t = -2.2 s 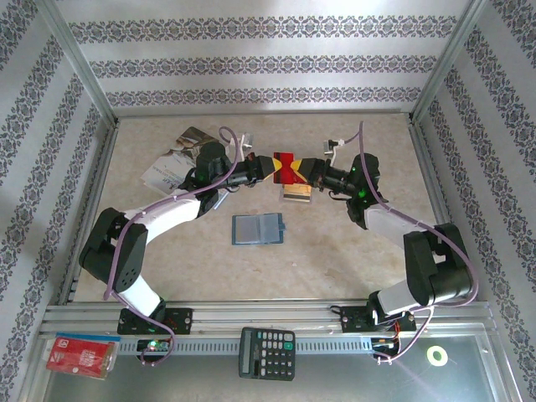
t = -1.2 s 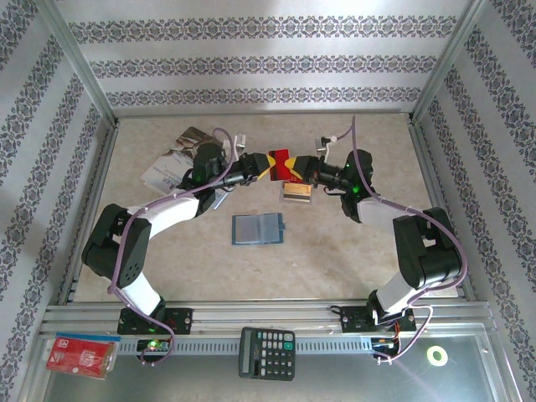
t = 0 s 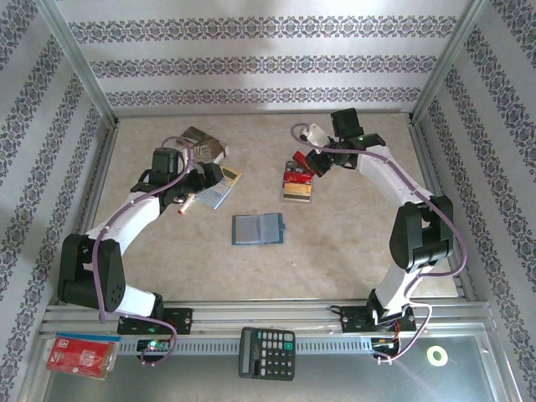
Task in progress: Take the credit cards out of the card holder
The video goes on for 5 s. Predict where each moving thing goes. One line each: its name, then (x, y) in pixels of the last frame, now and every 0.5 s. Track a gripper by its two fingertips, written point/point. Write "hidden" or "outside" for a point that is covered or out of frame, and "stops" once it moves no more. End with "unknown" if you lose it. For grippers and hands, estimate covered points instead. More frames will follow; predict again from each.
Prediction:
first red credit card: (305, 163) (300, 165) (298, 169) (297, 171) (296, 173) (296, 175) (296, 176) hidden (296, 176) stops
robot's left gripper: (198, 184)/(220, 174) (193, 181)/(216, 172) (191, 184)/(215, 175) (190, 189)/(214, 181) (190, 191)/(215, 182) (190, 192)/(215, 183) (189, 194)/(214, 185) (183, 198)/(209, 189) (181, 200)/(206, 189) (184, 199)/(208, 187) (197, 206)/(216, 194)
robot's right gripper: (306, 161)/(307, 161) (299, 164)/(299, 164) (301, 171)/(301, 171) (297, 171)/(297, 171) (296, 170)/(296, 170) (295, 172)/(297, 165) (279, 175)/(290, 161) (264, 205)/(283, 202) (247, 227)/(265, 222) (252, 230)/(267, 227) (255, 229)/(264, 228)

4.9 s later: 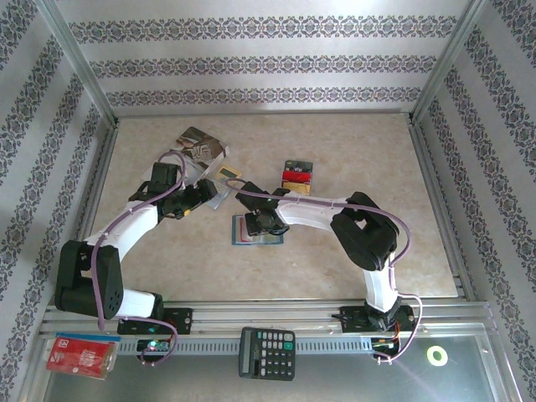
robot's left gripper: (193, 206)/(214, 193) (227, 228)/(236, 223) (239, 233)/(243, 231) (242, 235)/(245, 234) (251, 231)/(254, 229) (265, 223)/(276, 217) (243, 205)/(258, 197) (216, 216)/(239, 203) (220, 218)/(241, 205) (236, 225)/(250, 217) (242, 224)/(247, 222)
robot's right gripper: (255, 229)/(265, 228) (256, 229)/(263, 228) (256, 229)/(263, 228) (256, 228)/(263, 228) (264, 210)/(276, 211) (281, 197)/(295, 200) (278, 198)/(290, 201) (250, 221)/(259, 222) (254, 224)/(262, 225) (259, 224)/(264, 226) (260, 223)/(264, 224)

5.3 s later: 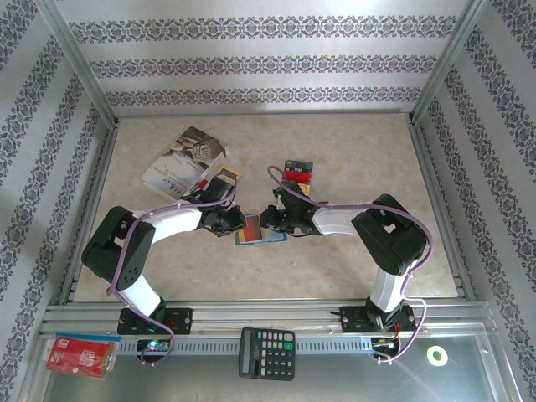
second red credit card: (252, 228) (252, 227) (252, 227) (251, 227) (251, 227) (251, 226) (252, 225) (254, 225) (257, 225) (260, 222) (264, 208)
robot's left gripper: (242, 228)/(244, 227) (241, 226)/(242, 226) (241, 226)/(242, 226) (241, 226)/(241, 225) (241, 226)/(241, 226) (235, 223)/(240, 222) (243, 223)/(246, 222) (242, 226)/(245, 225) (242, 226)/(246, 225) (239, 224)/(251, 221) (235, 212)/(256, 203)
robot's right gripper: (261, 223)/(263, 223) (263, 220)/(265, 220) (260, 222)/(262, 223) (259, 223)/(261, 224) (259, 223)/(260, 223) (260, 221)/(260, 221) (260, 221)/(261, 221) (259, 222)/(262, 223) (258, 222)/(260, 223) (270, 219)/(270, 219) (275, 207)/(275, 207)

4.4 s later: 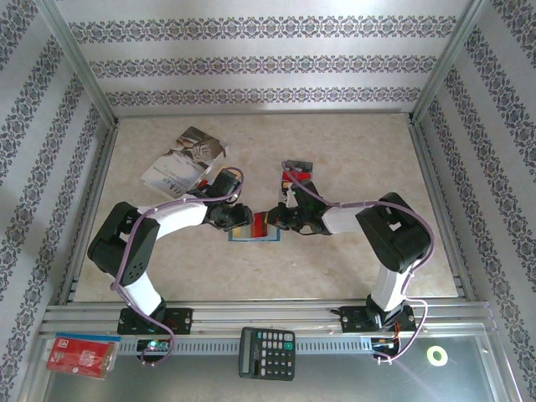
second red credit card: (259, 224) (263, 211) (266, 196) (267, 184) (268, 180) (274, 176) (291, 166) (312, 146) (306, 154) (300, 162) (297, 167)
robot's left gripper: (240, 225)/(250, 222) (236, 212)/(255, 204) (250, 199)/(265, 191) (261, 183)/(264, 181) (262, 178)/(262, 178) (261, 178)/(261, 177) (210, 186)/(224, 174) (186, 197)/(208, 184) (188, 194)/(210, 183) (189, 192)/(211, 181) (189, 190)/(211, 179)
robot's right gripper: (267, 220)/(267, 220) (274, 210)/(275, 210) (275, 191)/(275, 191) (276, 180)/(277, 180) (274, 176)/(274, 177) (274, 175)/(274, 175) (295, 162)/(295, 162) (314, 144)/(314, 144) (313, 147)/(313, 147) (297, 159)/(298, 159) (297, 165)/(297, 164)

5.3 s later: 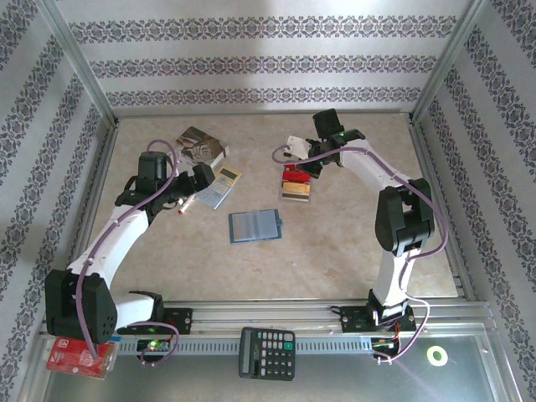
robot's left gripper: (189, 186)/(211, 175) (190, 184)/(213, 174) (191, 185)/(213, 174) (192, 186)/(214, 175) (189, 189)/(211, 178) (185, 190)/(208, 178) (183, 189)/(206, 177) (184, 190)/(207, 178) (192, 193)/(212, 181) (217, 218)/(225, 212) (236, 228)/(241, 225)
robot's right gripper: (297, 166)/(298, 166) (295, 170)/(295, 170) (295, 175)/(295, 171) (295, 174)/(297, 168) (273, 194)/(283, 186) (248, 220)/(267, 214) (244, 224)/(262, 219) (245, 229)/(260, 224) (252, 225)/(258, 224) stops

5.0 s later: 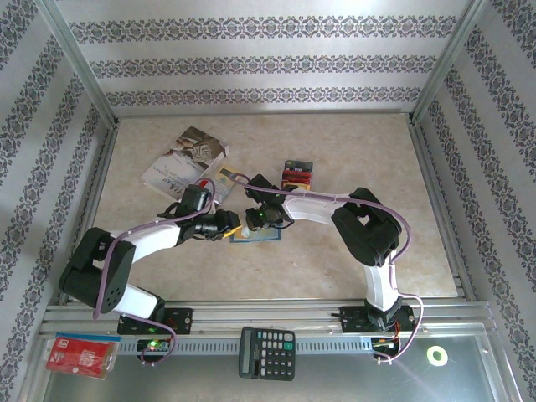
robot's left gripper: (237, 228)/(241, 225) (240, 233)/(244, 230) (243, 229)/(248, 225) (260, 220)/(268, 215) (247, 214)/(259, 207) (213, 215)/(230, 206) (216, 223)/(230, 216) (231, 223)/(239, 220) (234, 227)/(240, 225) stops
robot's right gripper: (252, 225)/(258, 224) (252, 225)/(257, 224) (255, 199)/(271, 199) (275, 194)/(293, 196) (277, 190)/(302, 195) (262, 203)/(282, 206) (251, 212)/(260, 215) (250, 219)/(253, 220) (250, 219)/(253, 220) (253, 224)/(255, 225) (254, 223)/(256, 223)

